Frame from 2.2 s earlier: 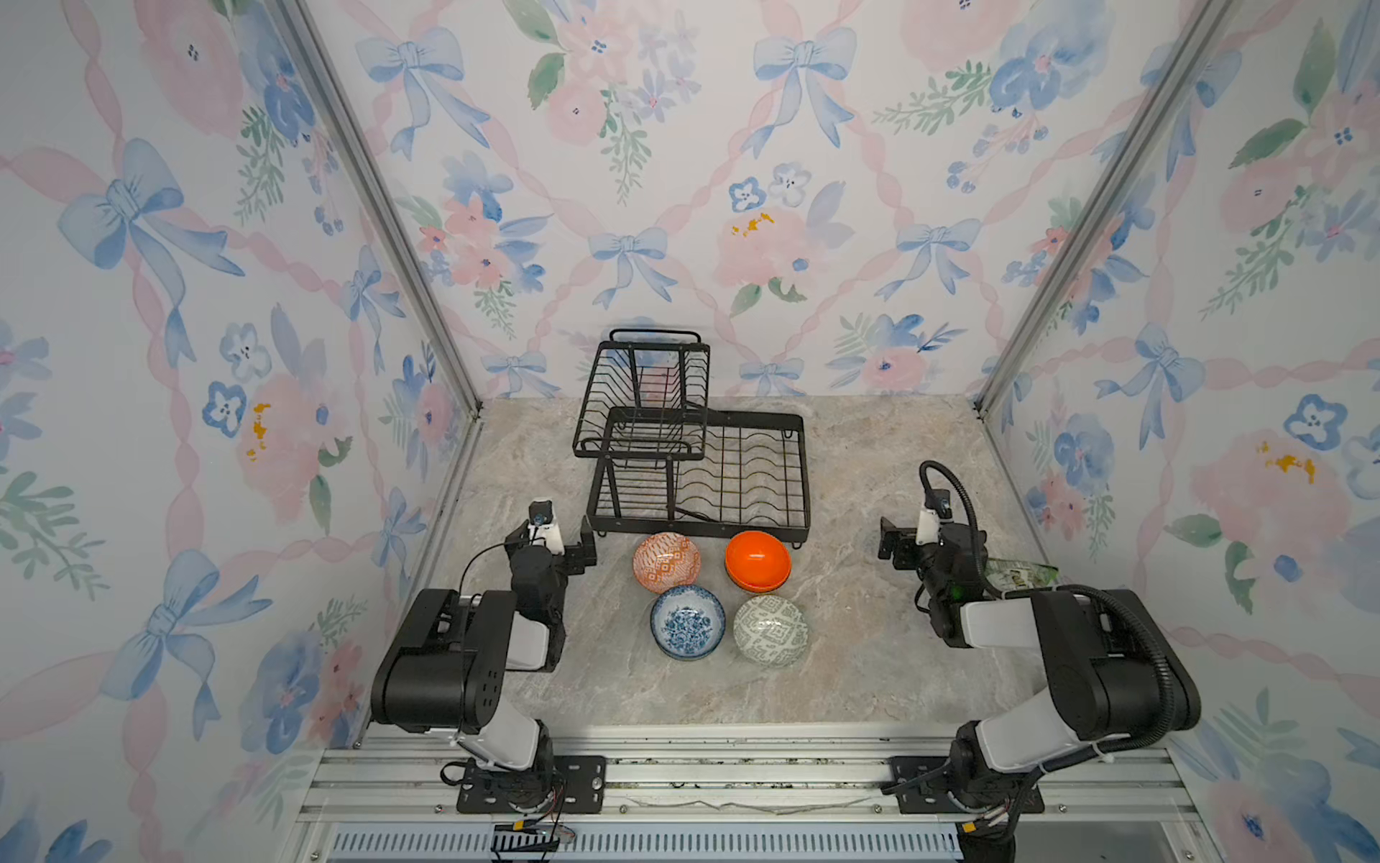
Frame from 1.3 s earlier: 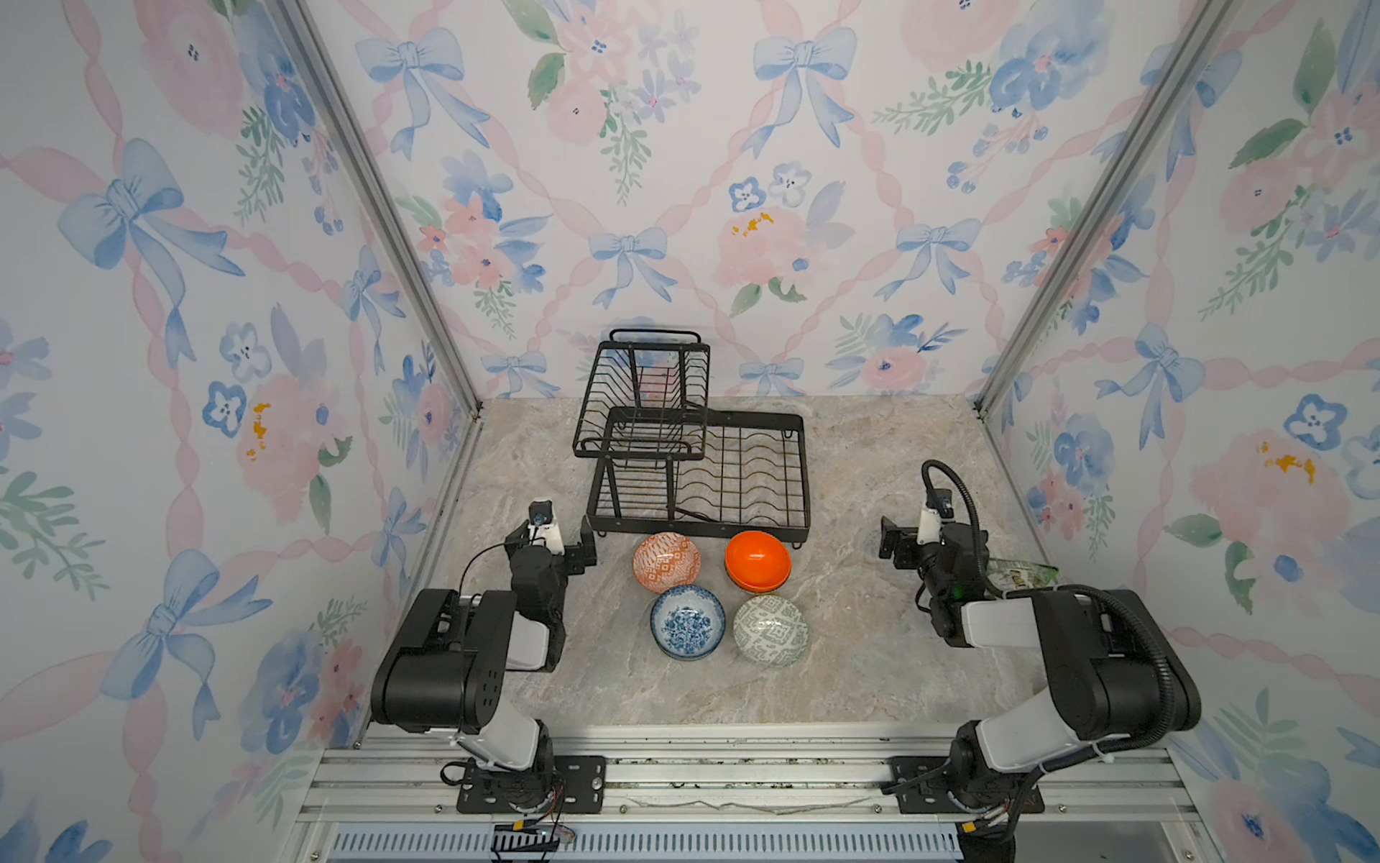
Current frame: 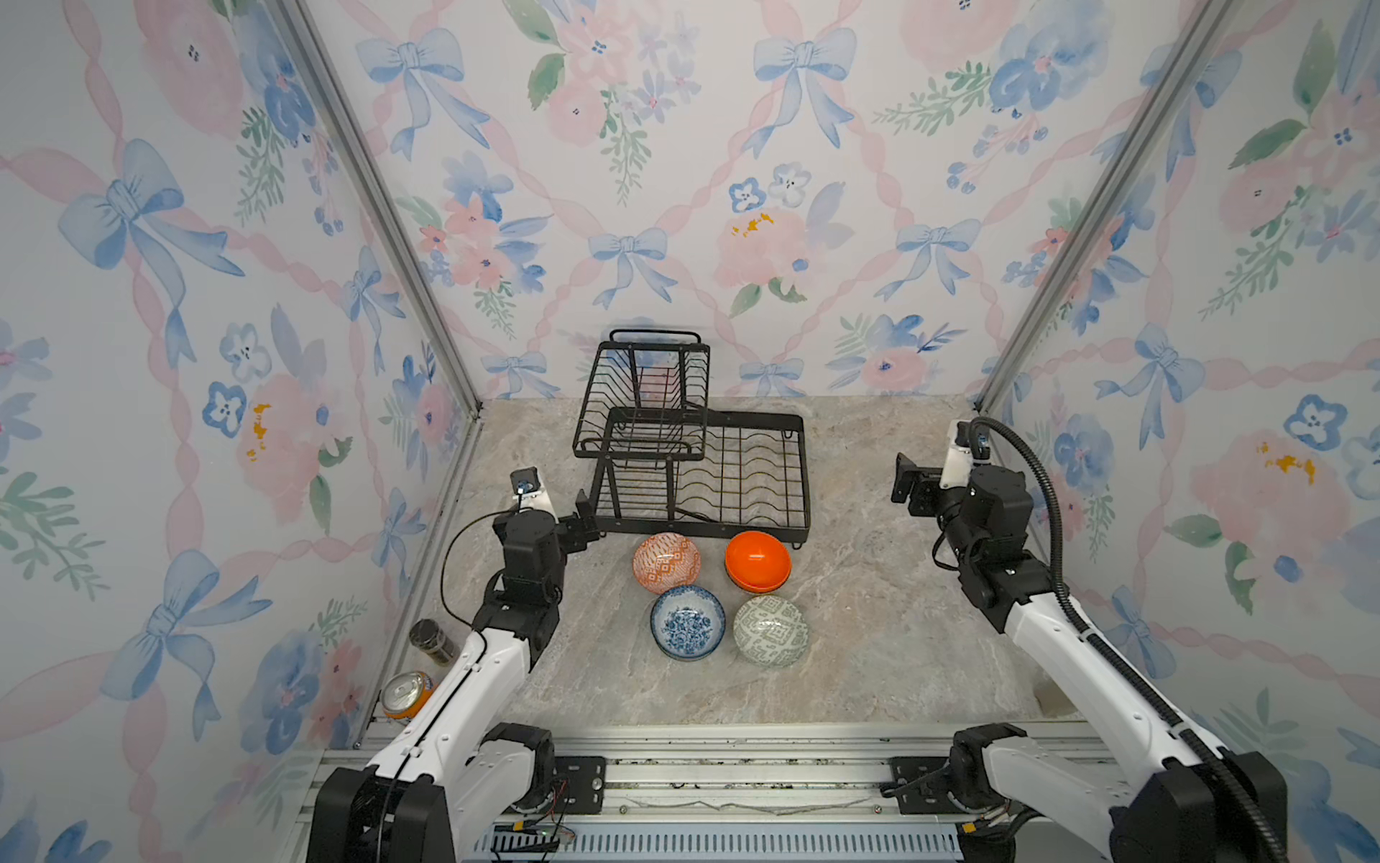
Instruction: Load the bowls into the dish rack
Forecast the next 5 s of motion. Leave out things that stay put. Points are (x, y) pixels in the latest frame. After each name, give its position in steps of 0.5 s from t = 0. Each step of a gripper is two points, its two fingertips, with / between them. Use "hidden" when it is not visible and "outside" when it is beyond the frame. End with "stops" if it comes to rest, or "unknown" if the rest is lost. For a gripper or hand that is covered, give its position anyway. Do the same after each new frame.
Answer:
red patterned bowl: (666, 563) (666, 563) (666, 563) (666, 563) (666, 563) (662, 563) (652, 563) (635, 557) (626, 542) (660, 512) (707, 482)
left gripper: (515, 496)/(584, 492) (592, 522)/(630, 535) (638, 542)/(655, 568) (643, 547)/(655, 571) (640, 552)/(649, 568) (639, 557)/(646, 565) (631, 557)/(638, 565) (619, 554)/(625, 562) (608, 543)/(615, 551) (638, 516)/(644, 524) (686, 485)/(692, 494)
right gripper: (899, 455)/(893, 498) (868, 477)/(869, 516) (859, 488)/(861, 524) (858, 490)/(860, 526) (857, 490)/(859, 527) (856, 490)/(858, 529) (856, 491)/(858, 529) (855, 492)/(858, 529) (838, 495)/(847, 532) (823, 484)/(839, 524) (810, 472)/(832, 514)

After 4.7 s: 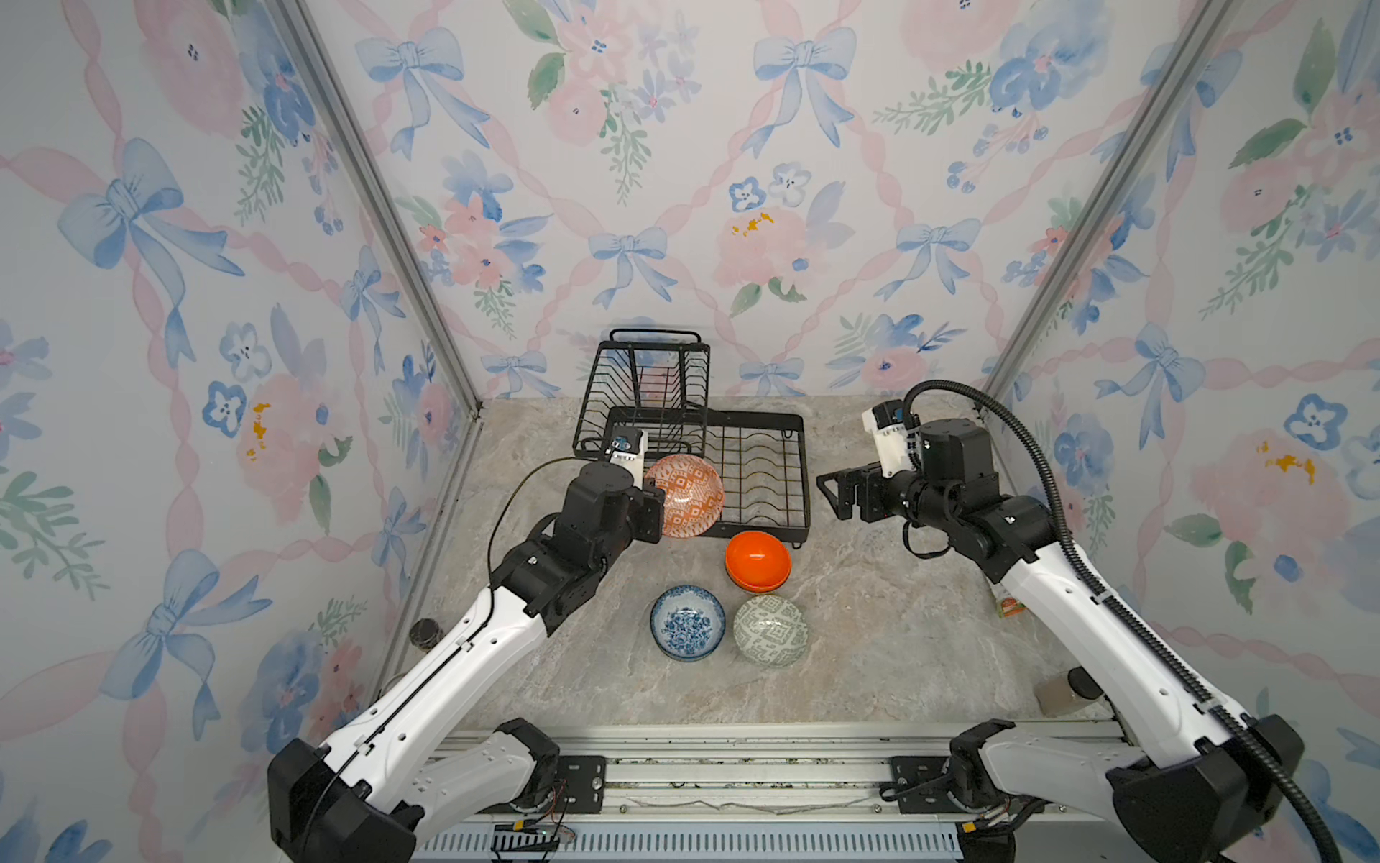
red patterned bowl: (681, 496) (730, 469) (753, 464) (764, 467) (770, 469) (776, 470) (782, 474) (776, 469) (759, 460) (737, 440) (724, 430)
left gripper: (658, 501)/(664, 509) (710, 472)/(716, 480) (732, 464)/(739, 473) (744, 467)/(750, 476) (752, 468)/(757, 477) (754, 463)/(761, 483) (730, 469)/(742, 495) (669, 498)/(680, 526) (643, 520)/(656, 547) (639, 528)/(652, 554) (636, 529)/(649, 554)
right gripper: (817, 477)/(837, 518) (803, 468)/(828, 511) (788, 461)/(810, 497) (785, 458)/(805, 491) (791, 459)/(803, 480) (797, 461)/(804, 472) (803, 464)/(810, 474) (796, 464)/(800, 475) (771, 460)/(775, 471) (745, 442)/(751, 453) (731, 431)/(738, 442)

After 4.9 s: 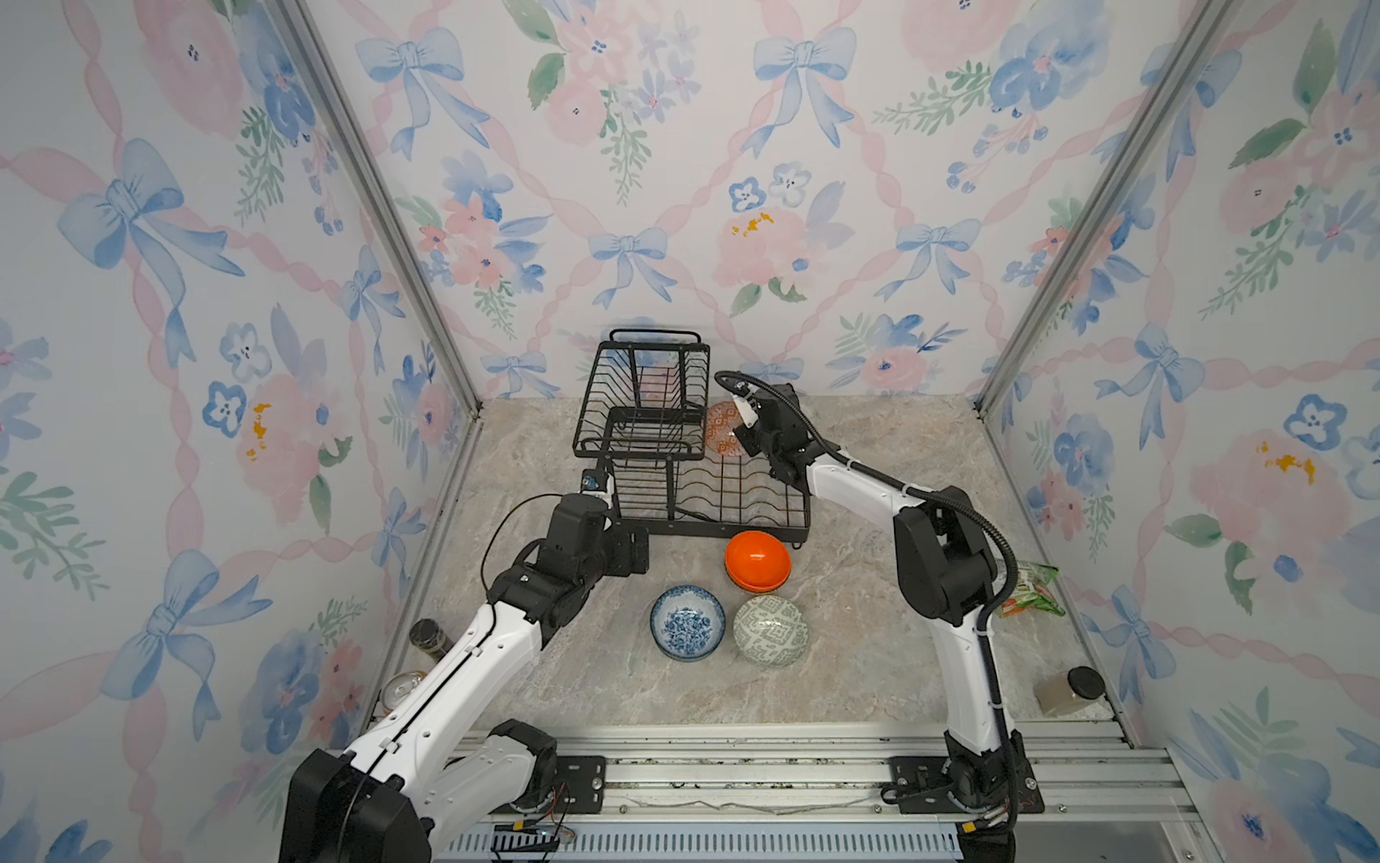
red patterned bowl: (727, 429) (718, 431) (710, 430) (702, 422) (699, 422) stops
right gripper: (733, 431)/(740, 442) (727, 431)/(734, 441) (721, 430)/(727, 439) (715, 425)/(721, 434) (712, 427)/(718, 436) (711, 433)/(717, 442) stops

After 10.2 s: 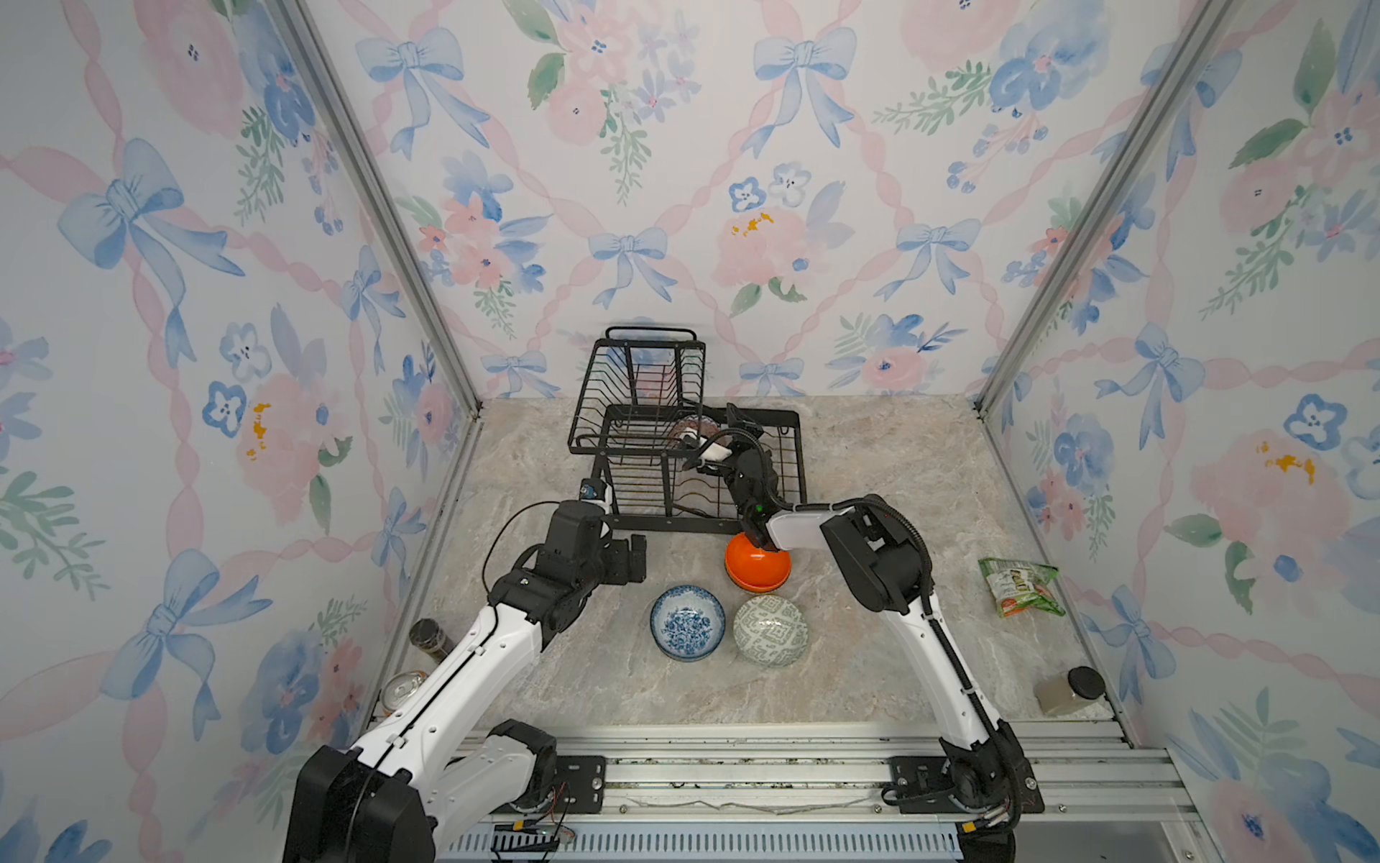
left gripper: (634, 533)/(647, 561) (634, 533)/(647, 561) (636, 533)/(649, 561) (643, 537)/(656, 563) (685, 540)/(690, 569) (727, 542)/(724, 576) (745, 549)/(740, 584) (754, 553)/(747, 585) (752, 558)/(746, 580) stops
right gripper: (703, 442)/(696, 464) (711, 440)/(703, 466) (731, 438)/(729, 468) (794, 435)/(801, 467) (825, 477)/(839, 511) (824, 488)/(839, 522) stops

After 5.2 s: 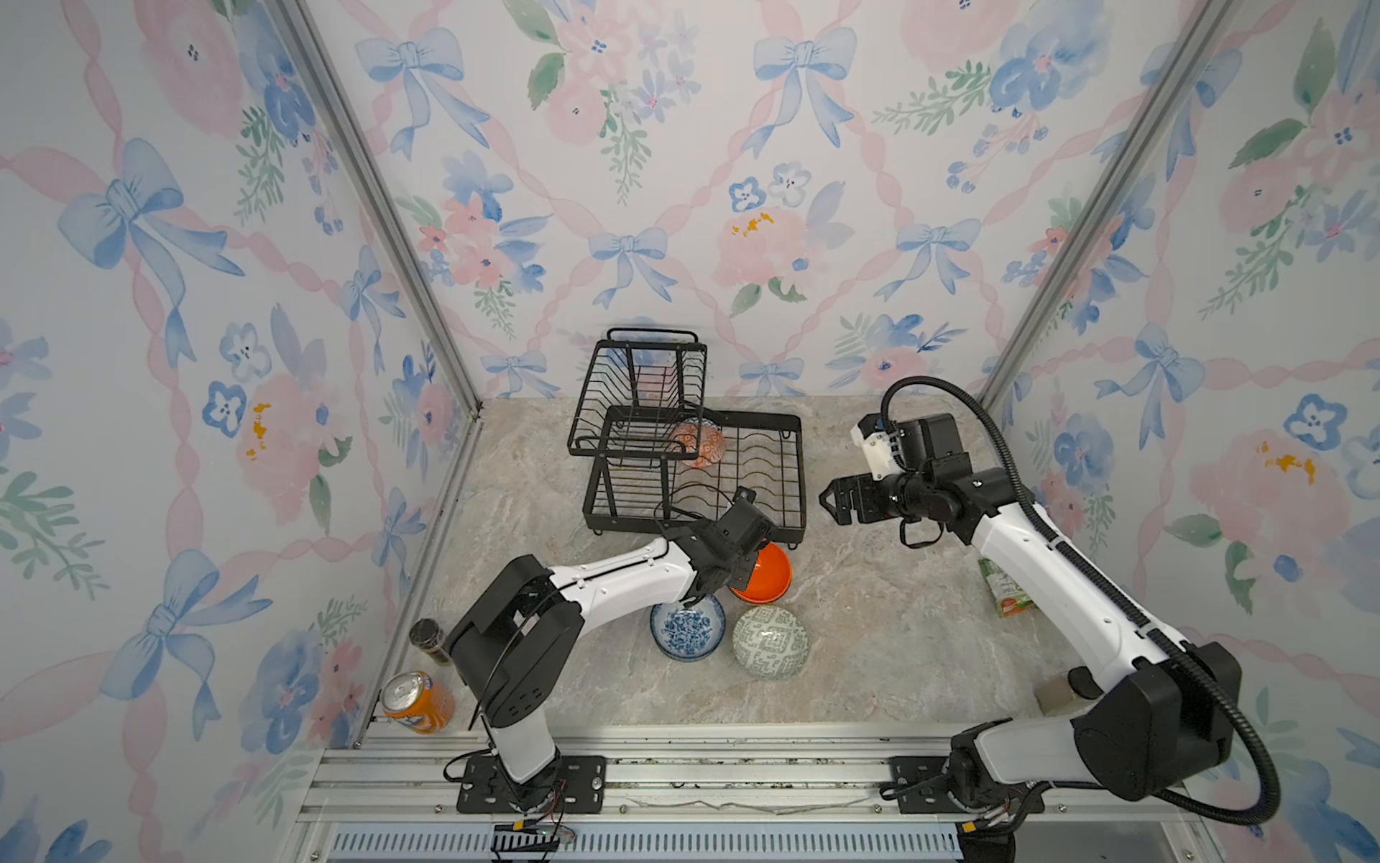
solid orange bowl: (757, 572) (757, 570) (757, 544) (759, 518) (766, 501) (769, 497) (771, 497) (772, 498) (773, 476) (773, 454) (774, 436)
left gripper: (748, 567)/(744, 578) (748, 565)/(744, 576) (749, 542)/(745, 553) (752, 518)/(747, 529) (757, 501)/(753, 512) (760, 497)/(756, 508) (763, 496)/(758, 515) (765, 496)/(759, 529) (729, 505)/(729, 536) (693, 515)/(699, 544) (664, 522)/(675, 550)
right gripper: (819, 492)/(837, 524) (819, 492)/(837, 524) (807, 496)/(827, 529) (793, 499)/(815, 532) (781, 495)/(801, 523) (784, 492)/(797, 510) (789, 492)/(797, 504) (793, 492)/(800, 503) (790, 474)/(797, 485) (787, 456)/(794, 467) (785, 442)/(791, 453)

